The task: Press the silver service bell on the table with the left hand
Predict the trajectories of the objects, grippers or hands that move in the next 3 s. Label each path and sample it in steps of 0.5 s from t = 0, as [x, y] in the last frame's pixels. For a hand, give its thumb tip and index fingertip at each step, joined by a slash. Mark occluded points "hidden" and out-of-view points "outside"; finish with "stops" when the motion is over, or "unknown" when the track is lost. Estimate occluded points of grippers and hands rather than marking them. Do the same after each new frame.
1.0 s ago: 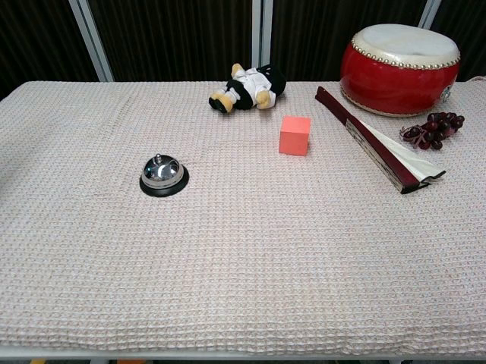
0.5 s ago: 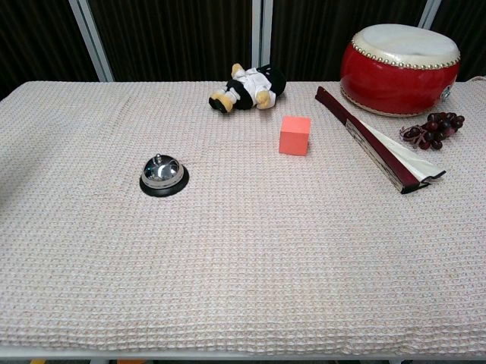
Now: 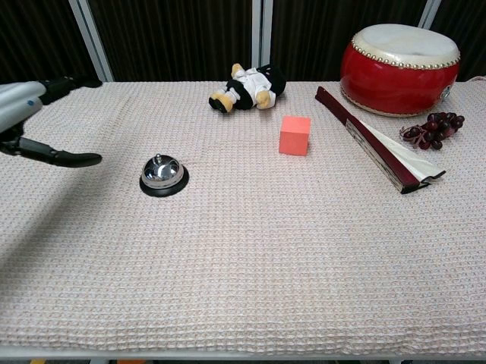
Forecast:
five-fingered robot hand: [100, 158]/[101, 83] [159, 174]/[159, 114] [181, 198]/[179, 143] [185, 198]/[183, 139] [184, 202]/[182, 144] [185, 193]/[183, 134] [180, 196]/[178, 138]

